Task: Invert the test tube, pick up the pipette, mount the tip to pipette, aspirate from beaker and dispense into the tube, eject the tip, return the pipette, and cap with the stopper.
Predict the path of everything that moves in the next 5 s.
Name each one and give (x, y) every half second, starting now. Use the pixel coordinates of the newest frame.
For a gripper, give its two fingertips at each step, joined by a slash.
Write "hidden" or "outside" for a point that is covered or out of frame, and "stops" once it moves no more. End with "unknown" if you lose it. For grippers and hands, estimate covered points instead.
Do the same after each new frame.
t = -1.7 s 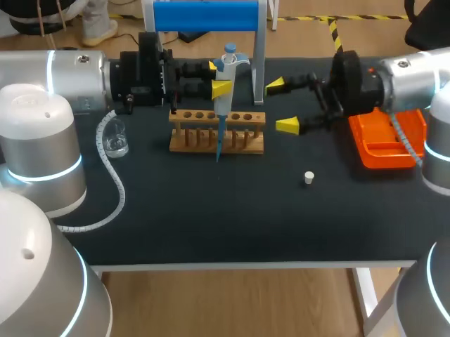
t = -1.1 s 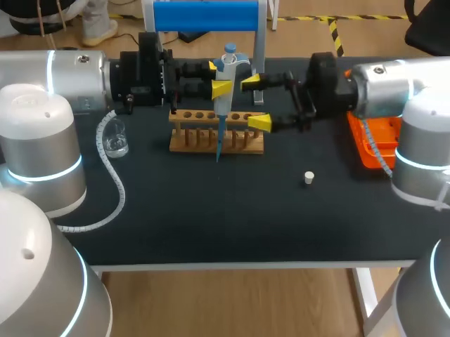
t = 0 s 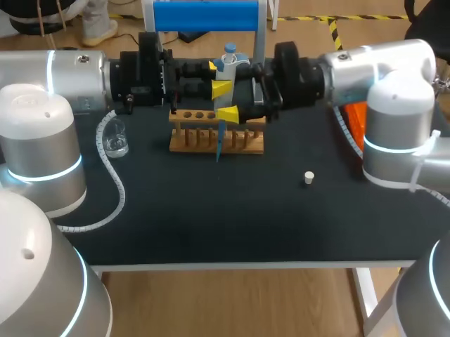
white and blue pipette: (224, 90) (224, 90) (224, 90) (226, 89) (228, 88) (247, 81) (281, 70) (321, 58) (361, 46) (378, 49) (394, 52)
clear pipette tip: (218, 154) (218, 154) (218, 154) (226, 155) (227, 158) (249, 147) (278, 135) (310, 125) (342, 114) (357, 113) (373, 112)
robot's left gripper: (230, 73)/(232, 82) (230, 73)/(232, 82) (230, 73)/(232, 82) (230, 72)/(232, 81) (229, 68)/(233, 86) (228, 61)/(234, 94) stops
robot's right gripper: (214, 112)/(208, 83) (211, 112)/(205, 83) (209, 104)/(206, 91) (212, 102)/(210, 94) (212, 103)/(210, 95) (230, 95)/(228, 87) (263, 83)/(260, 76) (304, 65)/(301, 58) (348, 55)/(345, 48) (376, 61)/(373, 54) (384, 62)/(382, 55)

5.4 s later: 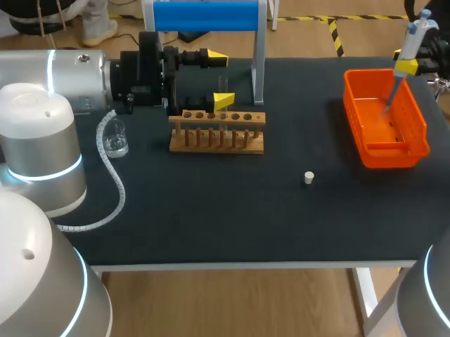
robot's left gripper: (228, 61)/(234, 94) (228, 61)/(234, 94) (228, 61)/(234, 94) (228, 61)/(234, 94) (228, 61)/(234, 94) (242, 47)/(250, 79) (274, 31)/(284, 59) (314, 10)/(323, 36) (352, 2)/(366, 26) (370, 8)/(377, 19) (373, 13)/(373, 13)

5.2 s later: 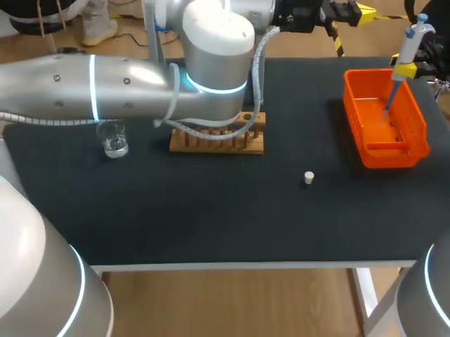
clear pipette tip: (385, 117) (385, 117) (385, 117) (385, 117) (385, 117) (384, 117) (384, 118) (385, 119) (385, 136) (386, 152) (386, 152)
robot's left gripper: (375, 13)/(375, 13) (396, 14)/(396, 14) (403, 11)/(403, 11) (409, 10)/(409, 10) (413, 14)/(413, 14) (413, 21)/(413, 21) (413, 25)/(413, 25) (413, 29)/(413, 29) (415, 32)/(415, 32) (413, 32)/(413, 32) (413, 7)/(414, 8)

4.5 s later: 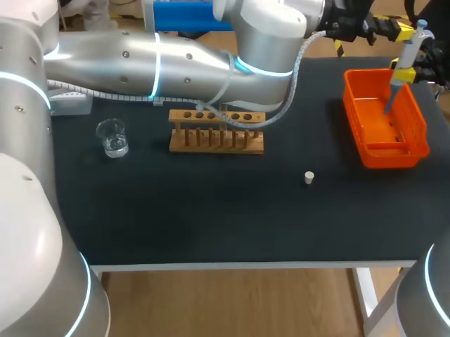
white and blue pipette: (405, 63) (405, 61) (406, 59) (406, 59) (406, 59) (406, 59) (406, 59) (406, 59) (406, 59) (400, 61) (387, 66)
robot's left gripper: (413, 32)/(413, 32) (413, 7)/(414, 8) outside/(389, 10) (325, 11)/(336, 37) (286, 39)/(295, 66) (274, 53)/(282, 81) (274, 64)/(282, 91) (270, 70)/(279, 98) stops

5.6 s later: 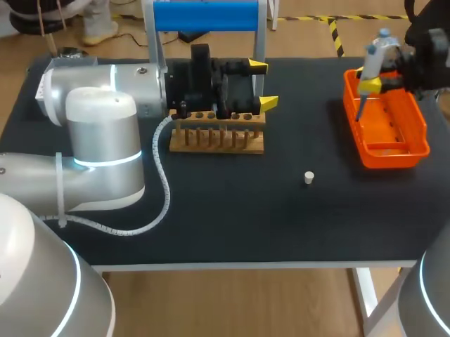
white and blue pipette: (371, 72) (337, 84) (307, 91) (284, 95) (272, 97) (267, 95) stops
robot's left gripper: (269, 69)/(278, 97) (269, 69)/(278, 97) (269, 69)/(278, 97) (269, 69)/(278, 97) (269, 69)/(278, 97) (269, 69)/(278, 97) (271, 76)/(275, 89) stops
robot's right gripper: (357, 84)/(354, 76) (321, 96)/(319, 88) (293, 103)/(290, 95) (270, 109)/(267, 101) (257, 110)/(254, 103) (251, 108)/(249, 100) (251, 107)/(249, 99) (251, 110)/(249, 97) (283, 106)/(278, 78) (301, 75)/(301, 51) (273, 50)/(277, 27)

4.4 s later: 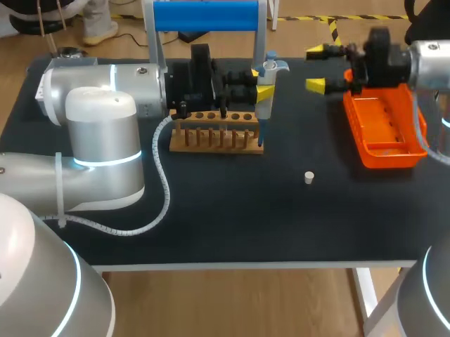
white and blue pipette: (266, 94) (266, 94) (266, 94) (266, 94) (261, 94) (240, 92) (218, 91) (179, 86) (152, 74) (150, 55) (156, 43)
robot's left gripper: (272, 79)/(274, 87) (272, 79)/(274, 87) (272, 79)/(274, 87) (272, 79)/(274, 87) (272, 79)/(274, 87) (268, 79)/(270, 87) (227, 76)/(230, 83) (179, 71)/(183, 77) (151, 57)/(155, 62) (151, 38)/(157, 41) (158, 25)/(165, 27)
robot's right gripper: (303, 82)/(303, 56) (278, 56)/(281, 33) (259, 38)/(265, 16) stops

